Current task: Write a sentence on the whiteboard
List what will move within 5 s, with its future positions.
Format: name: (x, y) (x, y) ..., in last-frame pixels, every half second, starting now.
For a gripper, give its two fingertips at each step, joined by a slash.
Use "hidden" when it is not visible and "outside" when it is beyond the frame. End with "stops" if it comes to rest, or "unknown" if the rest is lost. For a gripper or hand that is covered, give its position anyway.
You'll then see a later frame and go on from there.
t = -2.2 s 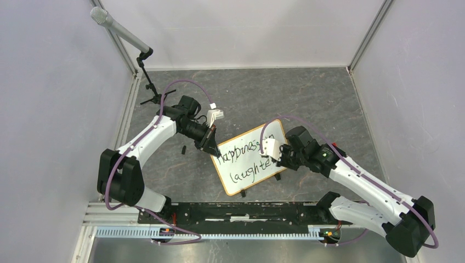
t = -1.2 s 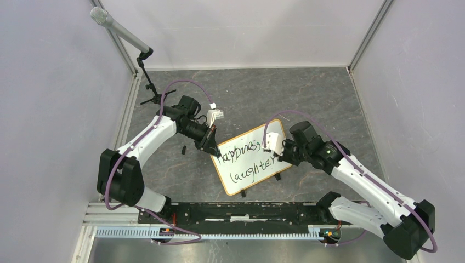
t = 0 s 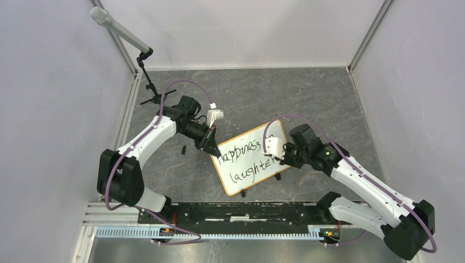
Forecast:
white marker pen: (287, 161) (277, 152) (274, 144) (271, 137) (270, 135) (270, 135) (270, 135) (270, 135) (263, 136) (256, 145) (250, 150)
black marker cap: (184, 150) (184, 150) (184, 150) (184, 150) (184, 150) (184, 150) (184, 150) (184, 149) hidden (211, 147) (219, 151)
robot's left gripper: (219, 155)/(219, 155) (212, 150)/(218, 155) (178, 135)/(187, 139) (175, 151)/(182, 153) (179, 151)/(186, 154) (180, 153)/(185, 155) (181, 152)/(185, 153) (184, 151)/(184, 151) (182, 123)/(182, 123) (206, 148)/(206, 148) (215, 155)/(215, 155)
robot's right gripper: (284, 159)/(284, 157) (273, 151)/(273, 149) (266, 143)/(266, 141) (268, 135)/(269, 133) (268, 133)/(269, 131) (267, 133)/(268, 131) (267, 133)/(268, 131) (267, 133)/(268, 132) (261, 134)/(261, 133) (254, 144)/(254, 142) (249, 147)/(248, 146)

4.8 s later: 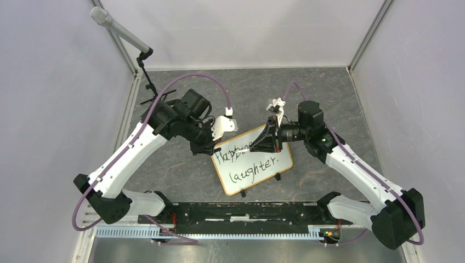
black marker cap: (217, 150) (224, 153) (225, 153) (225, 153) (225, 153) (225, 153) stops
robot's left gripper: (213, 153)/(213, 153) (219, 155)/(219, 155) (220, 156)/(220, 156) (220, 158)/(220, 158) (222, 155)/(222, 155) (218, 157)/(218, 157) stops

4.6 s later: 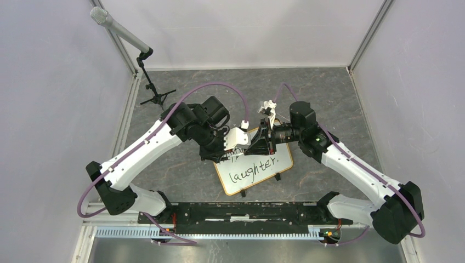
white marker pen: (244, 153) (243, 153) (243, 153) (243, 146) (245, 138) (245, 134) (243, 136) (243, 137) (242, 139) (241, 142) (244, 147)
black marker cap: (225, 158) (227, 156) (230, 155) (231, 148) (232, 139) (232, 134) hidden hidden hidden hidden hidden
robot's left gripper: (219, 161)/(219, 161) (221, 160)/(221, 160) (226, 159)/(226, 159) (229, 155)/(229, 155) (223, 120)/(227, 135) (221, 123)/(225, 141) (231, 136)/(231, 139) (232, 140)/(232, 142) (231, 143)/(231, 145) (231, 142)/(231, 145) (223, 139)/(223, 142)
robot's right gripper: (244, 151)/(244, 150) (243, 153)/(243, 151) (242, 152)/(242, 151) (242, 150)/(242, 149) (248, 136)/(248, 135) (247, 132)/(247, 131) (245, 134)/(245, 133) (245, 136)/(245, 135) (244, 138)/(244, 137) (245, 137)/(245, 136) (262, 126)/(264, 113)

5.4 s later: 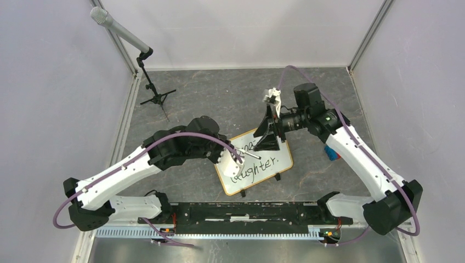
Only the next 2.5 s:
white marker pen: (246, 153) (250, 156) (255, 146) (274, 131) (313, 124) (317, 143)
black marker cap: hidden hidden hidden hidden (305, 113) (310, 133)
robot's left gripper: (226, 138)/(225, 140) (232, 138)/(231, 140) (235, 130)/(229, 141) (234, 114)/(233, 139) (202, 104)/(217, 118) (183, 125)/(199, 131)
robot's right gripper: (254, 147)/(254, 135) (245, 154)/(244, 146) (244, 151)/(244, 151) (270, 117)/(270, 117) (313, 127)/(313, 127) (317, 147)/(318, 147)

